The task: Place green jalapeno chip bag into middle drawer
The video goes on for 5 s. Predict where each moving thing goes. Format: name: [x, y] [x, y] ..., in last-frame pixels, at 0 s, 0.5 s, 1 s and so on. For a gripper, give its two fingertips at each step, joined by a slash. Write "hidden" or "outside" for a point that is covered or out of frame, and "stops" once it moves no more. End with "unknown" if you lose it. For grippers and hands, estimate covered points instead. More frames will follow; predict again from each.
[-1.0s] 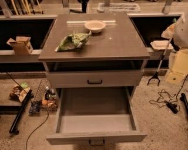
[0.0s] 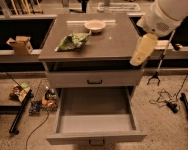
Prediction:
green jalapeno chip bag: [73, 42] [73, 42] [73, 42] [73, 42] [73, 42] [73, 42] [73, 42] [73, 42] [72, 41] [72, 43] [72, 52]
robot gripper: [134, 64]/[135, 58] [117, 61]/[119, 55] [100, 58]/[102, 52] [86, 58]/[88, 50] [78, 56]/[80, 48] [69, 54]/[72, 46] [69, 53]/[72, 44] [72, 51]/[74, 42] [77, 46]/[77, 41] [78, 47]/[79, 42] [80, 56]/[82, 49]

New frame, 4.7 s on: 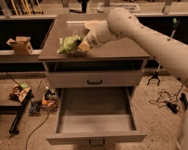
green jalapeno chip bag: [72, 45] [72, 55] [76, 60] [81, 63] [89, 74] [97, 88] [99, 92] [99, 95] [100, 102] [100, 108] [101, 110]
robot gripper: [78, 49]/[79, 43] [80, 60]/[84, 52] [84, 64]/[89, 55] [90, 65]/[94, 57] [97, 76]/[101, 69] [105, 91]/[109, 85] [106, 96]/[110, 90] [105, 99]/[108, 93] [104, 106]/[107, 101] [104, 111]/[106, 107] [104, 113]/[106, 109]

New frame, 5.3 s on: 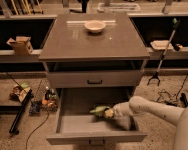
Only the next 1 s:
green jalapeno chip bag: [102, 111] [101, 113] [97, 116]

